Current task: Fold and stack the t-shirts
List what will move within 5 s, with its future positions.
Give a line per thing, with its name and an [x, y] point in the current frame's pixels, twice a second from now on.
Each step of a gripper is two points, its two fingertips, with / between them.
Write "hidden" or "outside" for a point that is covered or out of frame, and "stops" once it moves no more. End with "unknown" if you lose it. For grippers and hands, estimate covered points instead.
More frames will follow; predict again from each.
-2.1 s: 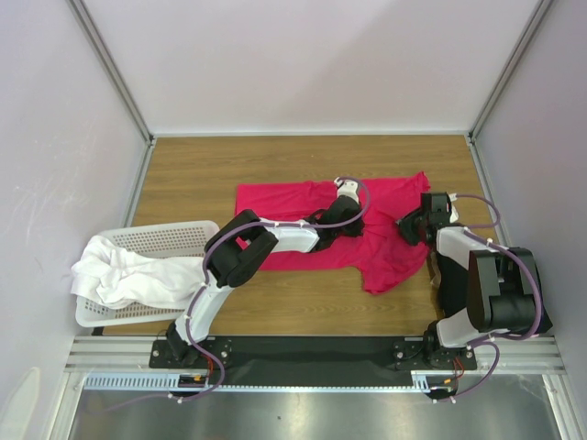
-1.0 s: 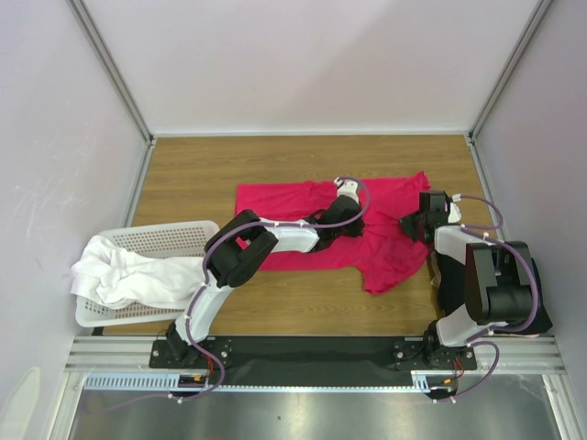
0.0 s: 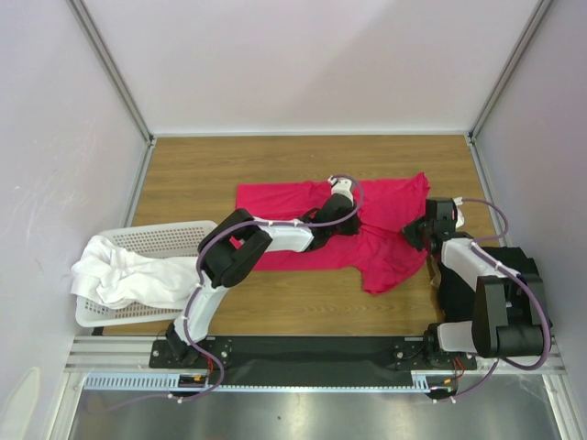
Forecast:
robot's left gripper: [360, 222]/[360, 222] [354, 217]/[365, 219] [297, 169]/[319, 166] [279, 188]/[300, 184] [280, 195]/[300, 192] [280, 196]/[300, 192] [280, 195]/[300, 191] [278, 196]/[297, 192] [263, 201]/[281, 197] [250, 213]/[267, 206] [238, 220]/[255, 211]
robot's right gripper: [402, 232]/[402, 232] [410, 205]/[418, 216] [410, 180]/[420, 188] [413, 183]/[424, 190] [413, 198]/[422, 204] [420, 203]/[420, 203] [425, 200]/[425, 200] [425, 216]/[425, 216] [417, 179]/[432, 188] [388, 179]/[398, 185] [390, 183]/[399, 188]

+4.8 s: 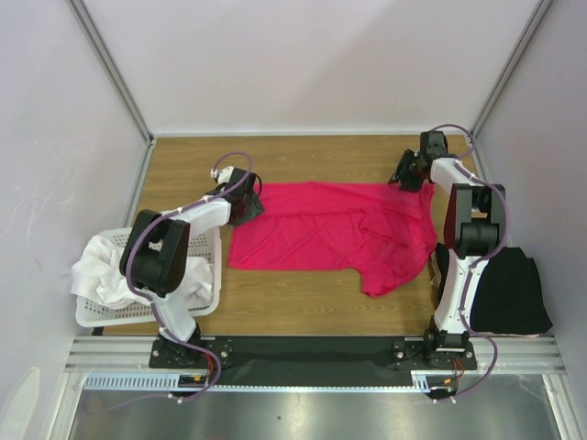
red t-shirt: [341, 230] [341, 230] [341, 230] [341, 230] [340, 231] [338, 231] [338, 231] [338, 231] [338, 231] [338, 231] [340, 215]
robot's left gripper: [240, 221]/[257, 212] [236, 217]/[251, 209] [240, 214]/[245, 211] [238, 211]/[238, 211] [232, 205]/[232, 205] [227, 203]/[227, 203] [226, 206]/[226, 206] [221, 209]/[234, 204] [250, 181]/[253, 180] [259, 196]/[259, 196] [261, 181]/[261, 181]
robot's right gripper: [389, 182]/[399, 188] [393, 183]/[402, 188] [394, 183]/[403, 188] [397, 187]/[405, 191] [399, 187]/[406, 192] [402, 188]/[409, 192] [402, 188]/[409, 192] [400, 185]/[409, 190] [400, 175]/[407, 179] [402, 196]/[405, 198] [403, 181]/[406, 183]

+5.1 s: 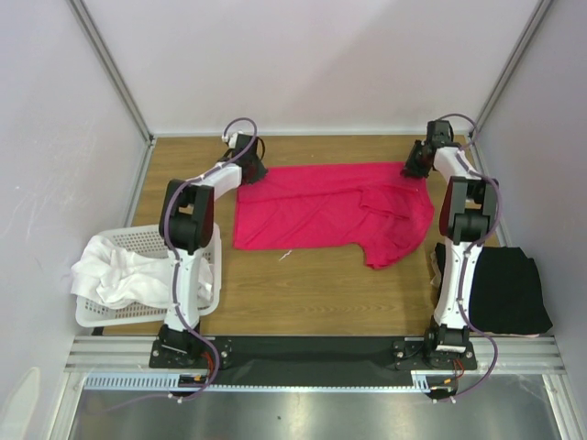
robot's left gripper: [261, 176]/[261, 176] [258, 157]/[261, 156] [294, 146]/[305, 145] [273, 210]/[281, 209] [255, 219]/[263, 217] [240, 227]/[244, 226] [241, 236]/[243, 235] [239, 236]/[240, 236] [246, 199]/[247, 199] [272, 180]/[272, 180] [262, 180]/[262, 180]
robot's right gripper: [402, 173]/[406, 176] [398, 158]/[410, 165] [411, 158]/[430, 169] [412, 230]/[424, 239] [414, 231]/[421, 236] [421, 234]/[421, 234] [427, 238]/[427, 238] stops

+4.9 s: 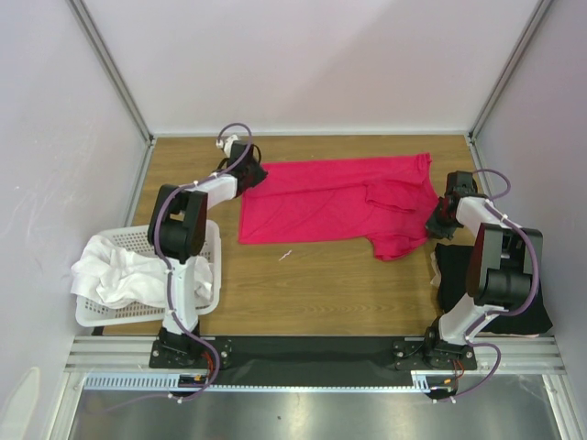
robot's left gripper: [264, 176]/[264, 176] [260, 180]/[260, 180] [261, 179]/[261, 179] [256, 157]/[266, 155] [246, 208]/[253, 207] [244, 210]/[251, 209] [244, 212]/[249, 211] [244, 212]/[245, 211] [243, 212]/[245, 212] [242, 211]/[242, 211] [237, 211]/[237, 211]
robot's right gripper: [429, 235]/[429, 235] [433, 237]/[433, 237] [427, 234]/[429, 235] [407, 159]/[422, 167] [376, 167]/[384, 170] [374, 163]/[378, 164] [381, 168]/[383, 169] stops

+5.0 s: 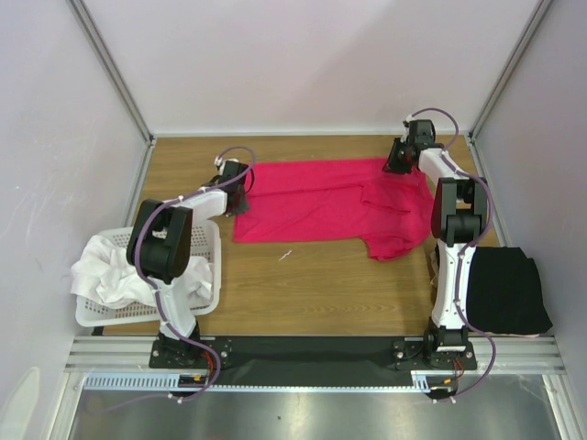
robot's left gripper: [237, 211]/[238, 211] [231, 205]/[242, 203] [290, 183]/[304, 186] [358, 228]/[369, 234] [361, 254]/[371, 259] [365, 254]/[372, 257] [369, 254]/[369, 254] [366, 256]/[366, 256] [366, 255]/[366, 255] [365, 255]/[365, 255] [361, 253]/[361, 253]
robot's right gripper: [384, 170]/[385, 170] [380, 163]/[391, 167] [415, 192]/[428, 200] [411, 234]/[420, 242] [411, 245]/[418, 250] [412, 249]/[417, 253] [412, 250]/[417, 253] [409, 248]/[412, 250] [408, 247]/[411, 249] [407, 250]/[407, 250] [413, 253]/[413, 253]

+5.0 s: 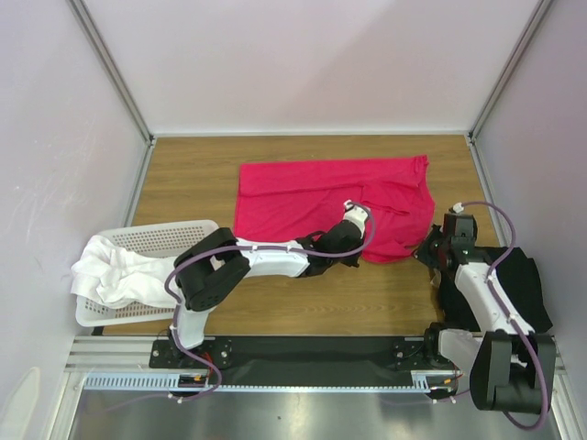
red t-shirt: [341, 204] [340, 210] [339, 213] [338, 213] [338, 213] [339, 213] [339, 214] [339, 214] [339, 214] [338, 219] [338, 221]
robot's left gripper: [360, 252]/[360, 252] [358, 266]/[358, 266] [343, 261]/[354, 270] [344, 253]/[357, 260] [354, 269]/[362, 272] [347, 271]/[347, 271] [338, 265]/[350, 273] [353, 263]/[363, 269] [353, 268]/[353, 268] [347, 275]/[347, 275] [331, 240]/[347, 248]
robot's right gripper: [414, 253]/[414, 253] [410, 267]/[410, 267] [404, 256]/[419, 268] [404, 253]/[410, 258] [406, 261]/[409, 264] [412, 261]/[412, 261] [414, 261]/[414, 261] [413, 260]/[413, 260] [413, 261]/[413, 261] [413, 264]/[415, 265] [413, 232]/[427, 242]

